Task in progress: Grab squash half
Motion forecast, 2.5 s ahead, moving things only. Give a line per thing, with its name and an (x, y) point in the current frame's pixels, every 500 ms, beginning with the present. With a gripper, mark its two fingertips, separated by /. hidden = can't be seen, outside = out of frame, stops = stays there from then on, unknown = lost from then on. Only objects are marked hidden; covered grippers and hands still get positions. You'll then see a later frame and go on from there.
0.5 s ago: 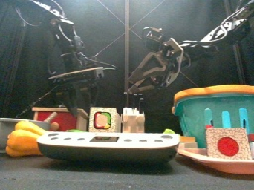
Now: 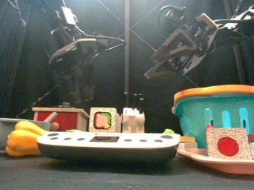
orange toy squash half: (28, 139) (28, 139) (28, 139) (25, 139) (18, 139) (16, 139)
left gripper: (75, 103)/(89, 101) (52, 115)/(58, 109) (41, 128)/(46, 126) (36, 137)/(44, 132) (23, 148)/(36, 138) (25, 157)/(36, 146)
right gripper: (145, 75)/(152, 59) (155, 78)/(164, 61) stops

